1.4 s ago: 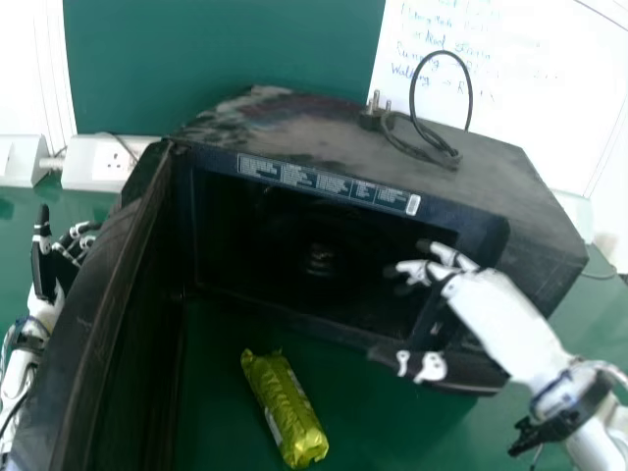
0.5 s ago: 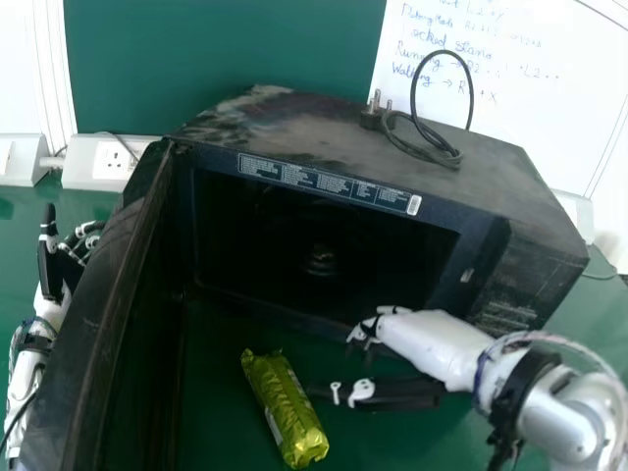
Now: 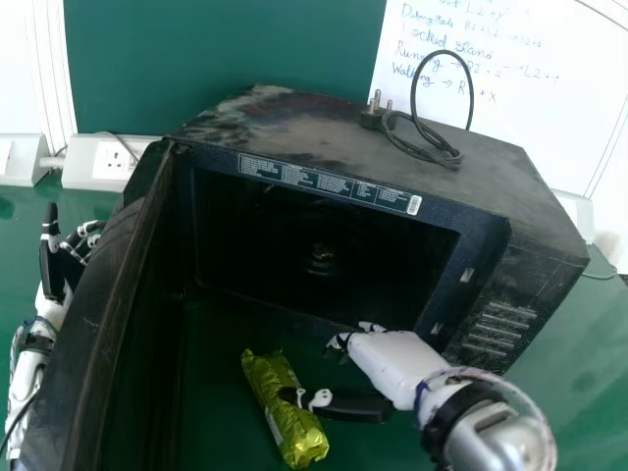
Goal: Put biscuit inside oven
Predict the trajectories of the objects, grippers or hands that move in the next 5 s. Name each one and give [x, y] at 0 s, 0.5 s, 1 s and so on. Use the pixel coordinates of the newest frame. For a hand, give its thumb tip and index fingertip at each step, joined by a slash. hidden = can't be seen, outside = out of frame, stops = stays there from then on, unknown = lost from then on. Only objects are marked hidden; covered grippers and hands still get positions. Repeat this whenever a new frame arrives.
yellow-green biscuit packet: [285, 407] [285, 408] [285, 408] [285, 408] [288, 404] [290, 401] [292, 398] [297, 392] [289, 395] [289, 400] [286, 407]
left robot hand: [52, 205]/[112, 225] [54, 204]/[113, 224] [56, 203]/[115, 223] [57, 202]/[116, 222] [58, 201]/[117, 221] [60, 201]/[118, 221] [61, 200]/[119, 221] stops
right robot hand: [280, 393]/[325, 355] [270, 406]/[318, 368] [260, 419]/[312, 380] [258, 429]/[312, 390] [269, 414]/[319, 379] [268, 405]/[317, 371] [269, 397]/[316, 370] [275, 386]/[311, 370] [268, 390]/[301, 372] [267, 394]/[301, 377] [265, 394]/[301, 377]

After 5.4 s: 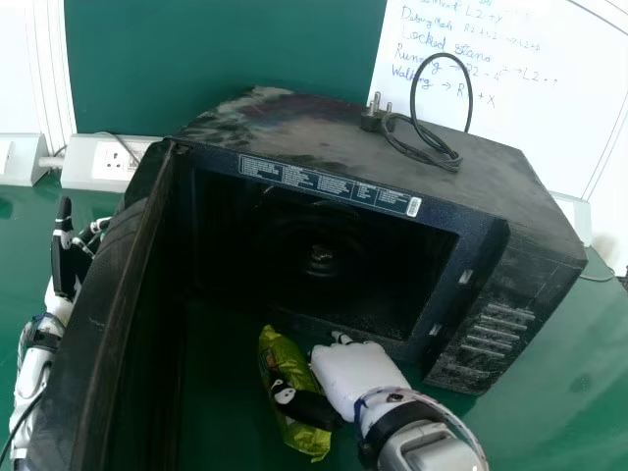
yellow-green biscuit packet: [293, 393] [305, 357] [317, 319] [314, 290] [300, 272] [302, 263] [310, 259] [309, 261] stops
right robot hand: [274, 380]/[310, 360] [287, 343]/[324, 323] [299, 305]/[337, 286] [299, 277]/[333, 259] [284, 257]/[317, 243] [286, 251]/[317, 235] [294, 249]/[322, 231] [296, 249]/[324, 227] [297, 249]/[327, 224] [295, 258]/[330, 230] [296, 280]/[338, 248]

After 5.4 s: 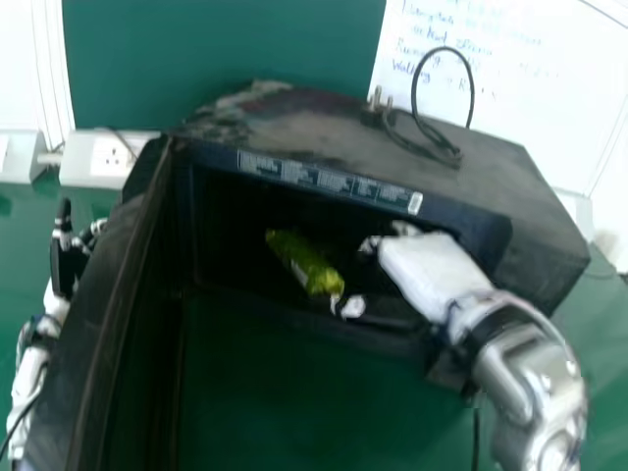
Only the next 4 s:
yellow-green biscuit packet: [305, 263] [306, 265] [308, 266] [330, 270] [333, 271] [332, 271] hidden hidden hidden
black microwave door: [117, 362] [118, 363] [121, 364] [145, 363] [201, 361] [275, 353] [306, 328] [336, 302] [361, 282]
left robot hand: [65, 200]/[119, 223] [61, 201]/[118, 222] [69, 200]/[129, 216] [124, 237]/[157, 234] [152, 252]/[181, 240] [166, 268]/[196, 255] [194, 290]/[220, 269] [223, 313]/[244, 282] [245, 331]/[263, 293]
right robot hand: [312, 299]/[359, 255] [373, 320]/[400, 272] [467, 278]/[479, 246] [501, 262]/[512, 233] [504, 256]/[514, 231] [505, 252]/[514, 230] stops

